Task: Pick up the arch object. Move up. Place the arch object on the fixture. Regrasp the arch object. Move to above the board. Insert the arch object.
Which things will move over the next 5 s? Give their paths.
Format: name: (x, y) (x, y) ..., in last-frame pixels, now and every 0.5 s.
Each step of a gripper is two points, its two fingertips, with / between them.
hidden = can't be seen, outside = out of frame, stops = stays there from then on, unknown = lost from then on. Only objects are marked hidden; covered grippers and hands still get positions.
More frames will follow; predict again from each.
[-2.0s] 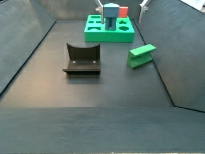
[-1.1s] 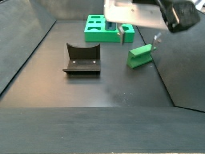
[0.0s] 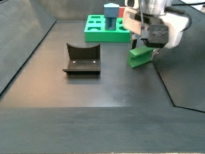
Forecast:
green arch block: (141, 56) (141, 56) (141, 56) (141, 55) (142, 52) (143, 45) (145, 30) (145, 19) (139, 11) (128, 10) (115, 12)
gripper: (133, 49)/(150, 59) (130, 55)/(144, 65) (132, 59)/(141, 66) (133, 59)/(140, 64) (133, 58)/(139, 63) (135, 50)/(141, 55) (137, 37)/(144, 41) (141, 21)/(148, 25) (135, 15)/(145, 18) (118, 17)/(130, 20) (105, 20)/(117, 21)

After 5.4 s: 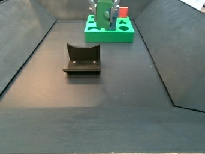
green arch block: (104, 13) (95, 15) (86, 17) (82, 24) hidden hidden hidden hidden (82, 52) stops
gripper: (96, 21)/(109, 21) (87, 20)/(101, 20) (78, 20)/(91, 19) (78, 33)/(90, 32) (79, 53)/(90, 53) (78, 61)/(88, 61) (71, 59)/(94, 59) (67, 44)/(93, 44) (65, 26)/(92, 25) (67, 5)/(94, 3) (67, 6)/(94, 3)

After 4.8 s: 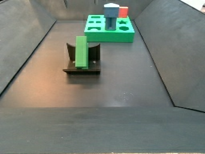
green arch block: (82, 52) (82, 52) (82, 52) (82, 52) (82, 52) (82, 52) (82, 52) (82, 52) (79, 39) (76, 26) (74, 14)
gripper: (67, 6)/(94, 3) (67, 7)/(94, 4) (67, 7)/(95, 4) (67, 5)/(96, 4) (66, 4)/(95, 2) (70, 22)/(97, 19) (73, 41)/(97, 39) (73, 52)/(96, 50) (75, 44)/(86, 43) (69, 28)/(81, 28) (62, 6)/(77, 6)

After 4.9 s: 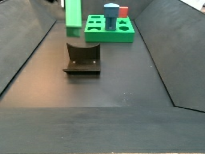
green arch block: (73, 15) (75, 6) hidden hidden hidden hidden hidden hidden hidden hidden (88, 0)
gripper: (64, 12)/(78, 12) outside outside outside outside outside outside outside outside outside outside

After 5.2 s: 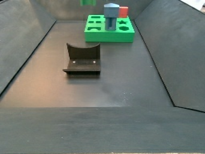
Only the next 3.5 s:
green arch block: (88, 0) (89, 4) (90, 8) (91, 13) (94, 16) (93, 20) (93, 24) (93, 27)
gripper: outside outside (91, 2)/(89, 4) (92, 7)/(91, 10) (95, 11)/(93, 13) (94, 14)/(93, 17) (94, 20)/(93, 23) (94, 23)/(93, 26)

